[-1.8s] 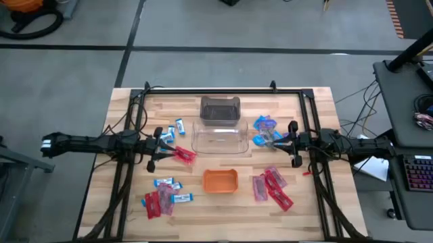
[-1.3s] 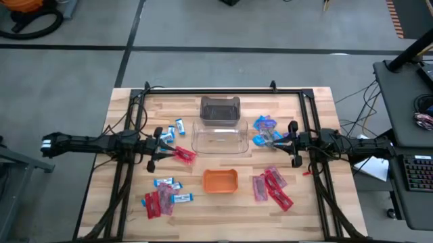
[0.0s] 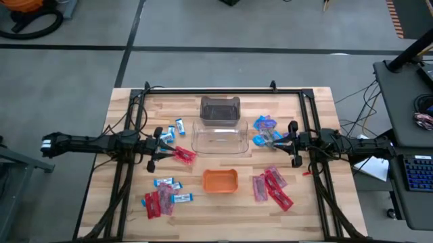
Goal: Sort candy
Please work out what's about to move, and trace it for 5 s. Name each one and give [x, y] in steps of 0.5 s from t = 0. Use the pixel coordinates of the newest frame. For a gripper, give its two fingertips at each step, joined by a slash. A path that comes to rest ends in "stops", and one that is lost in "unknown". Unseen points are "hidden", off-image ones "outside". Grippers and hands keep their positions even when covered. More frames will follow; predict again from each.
robot's left gripper: [176, 152]/[176, 155] [176, 152]/[176, 155] [176, 152]/[176, 155] [176, 147]/[176, 151] [158, 133]/[157, 137] [164, 135]/[163, 138] [176, 133]/[175, 136] [179, 131]/[179, 134] stops
robot's right gripper: [272, 147]/[272, 144] [272, 147]/[272, 144] [272, 147]/[272, 144] [272, 146]/[272, 143] [273, 134]/[274, 132] [277, 131]/[278, 129] [275, 127]/[277, 126] [273, 128]/[275, 126] [270, 129]/[276, 125] [274, 126]/[281, 123] [267, 128]/[275, 125]

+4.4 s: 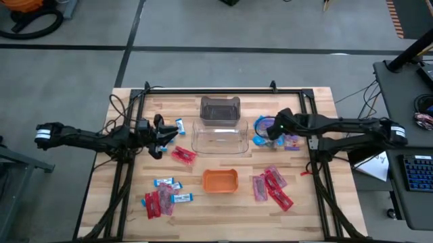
purple candy packet: [267, 126] [267, 126] [267, 126] hidden [264, 120] [260, 117] [248, 120] [236, 133] [230, 136] [224, 138] [223, 139]
robot's left gripper: [179, 129]/[179, 132] [181, 130]/[180, 133] [181, 130]/[181, 133] [182, 131]/[182, 134] [182, 131]/[182, 134] [182, 131]/[182, 134] [181, 130]/[181, 133] [180, 129]/[179, 132] [180, 131]/[180, 134] [183, 136]/[182, 139] [187, 137]/[186, 140]
robot's right gripper: [274, 127]/[282, 123] [268, 128]/[275, 124] [268, 129]/[274, 126] [270, 126]/[270, 126] [270, 119]/[270, 119] [261, 115]/[261, 115] [251, 118]/[251, 118] [237, 133]/[237, 133] [224, 139]/[224, 139] [225, 135]/[225, 135] [226, 136]/[226, 136]

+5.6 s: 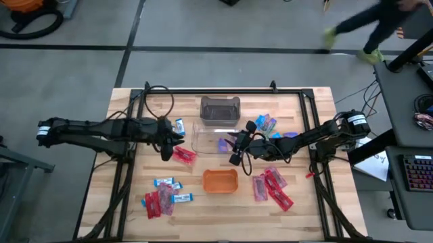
blue and white candy bar: hidden [164, 138] hidden hidden hidden [165, 139] [166, 140] hidden [177, 140] [192, 161] [204, 175]
robot's left gripper: [183, 138]/[183, 141] [172, 144]/[173, 147] [167, 141]/[170, 147] [164, 137]/[167, 144] [164, 134]/[168, 140] [165, 137]/[166, 139] [164, 137]/[165, 139] [165, 135]/[166, 136] [186, 143]/[186, 145] [202, 162]/[202, 164] [213, 178]/[213, 180]
robot's right gripper: [225, 139]/[228, 134] [229, 137]/[231, 132] [239, 136]/[241, 130] [237, 139]/[239, 133] [238, 139]/[240, 134] [238, 140]/[240, 134] [238, 141]/[240, 135] [238, 141]/[240, 135] [238, 141]/[240, 135] [242, 147]/[243, 140] [245, 163]/[245, 157]

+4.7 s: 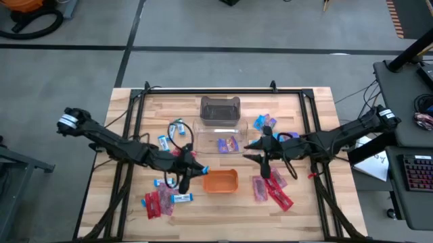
blue and white candy bar: [199, 171] [209, 178] [212, 180] [216, 184] stops
robot's left gripper: [208, 172]/[208, 174] [215, 178]/[216, 180] [218, 179]/[218, 182] [216, 175]/[216, 183] [202, 170]/[201, 178] [193, 162]/[192, 170] [183, 142]/[185, 149] [180, 135]/[182, 143] [180, 136]/[182, 143] [181, 137]/[183, 144] [172, 130]/[176, 135]
robot's right gripper: [243, 156]/[244, 150] [247, 170]/[247, 163] [249, 175]/[249, 168] [250, 175]/[249, 168] [256, 155]/[259, 150] [266, 136]/[270, 134] [269, 128]/[274, 126] [271, 120]/[276, 118] [270, 119]/[275, 116] [266, 116]/[270, 113] [263, 115]/[268, 113]

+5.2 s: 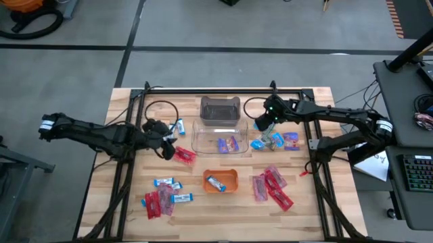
red candy packet: [183, 155] [183, 155] [184, 156] [182, 154] [179, 153] [177, 150] [182, 133] [195, 113] [208, 99] [210, 105] [214, 116]
robot's left gripper: [173, 135]/[177, 140] [177, 149]/[177, 156] [179, 151]/[179, 160] [178, 153]/[179, 158] [176, 158]/[176, 158] [176, 152]/[176, 152] [181, 134]/[181, 134] [195, 112]/[195, 112] [207, 102]/[207, 102] [207, 103]/[208, 105] [206, 105]/[207, 108]
robot's right gripper: [262, 118]/[266, 115] [260, 122]/[264, 119] [259, 122]/[263, 119] [259, 122]/[263, 119] [258, 126]/[262, 123] stops

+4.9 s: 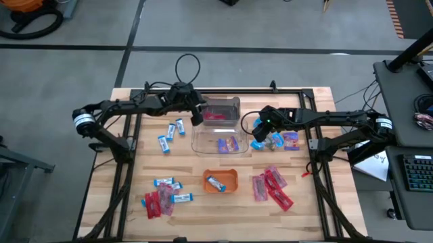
robot's left gripper: [206, 104]/[207, 107] [203, 115]/[204, 118] [194, 143]/[194, 146] [194, 145]/[193, 149] [194, 141]/[194, 145] [194, 133]/[194, 137] stops
robot's right gripper: [257, 127]/[261, 123] [257, 129]/[261, 126] [267, 151]/[271, 148] [280, 170]/[285, 167] [279, 175]/[284, 172] [269, 189]/[275, 187] [279, 203]/[285, 201] [280, 203]/[285, 199] [282, 201]/[283, 200] [281, 199]/[281, 199] [273, 188]/[273, 188]

